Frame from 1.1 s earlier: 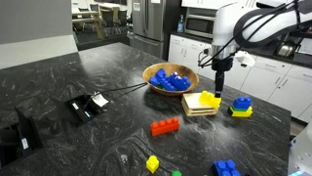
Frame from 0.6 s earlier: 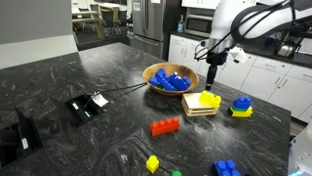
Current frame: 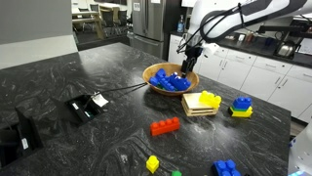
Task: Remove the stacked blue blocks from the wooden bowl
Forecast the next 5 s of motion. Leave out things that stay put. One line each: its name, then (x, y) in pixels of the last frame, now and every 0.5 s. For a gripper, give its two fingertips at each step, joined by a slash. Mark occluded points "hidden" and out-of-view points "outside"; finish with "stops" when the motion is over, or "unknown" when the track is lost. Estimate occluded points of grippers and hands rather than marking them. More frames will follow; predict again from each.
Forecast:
stacked blue blocks: (179, 82) (179, 82) (180, 82) (180, 82) (181, 77) (186, 76) (192, 84) (200, 97) (213, 114) (217, 123) (211, 131)
gripper: (190, 71)/(184, 77) (186, 75)/(178, 81) (183, 79)/(177, 84) (180, 79)/(177, 81) (180, 72)/(177, 75) (184, 72)/(183, 75) (187, 77)/(187, 81) (194, 94)/(195, 99) (210, 112)/(210, 117) (213, 119)/(213, 124) (207, 124)/(207, 130)

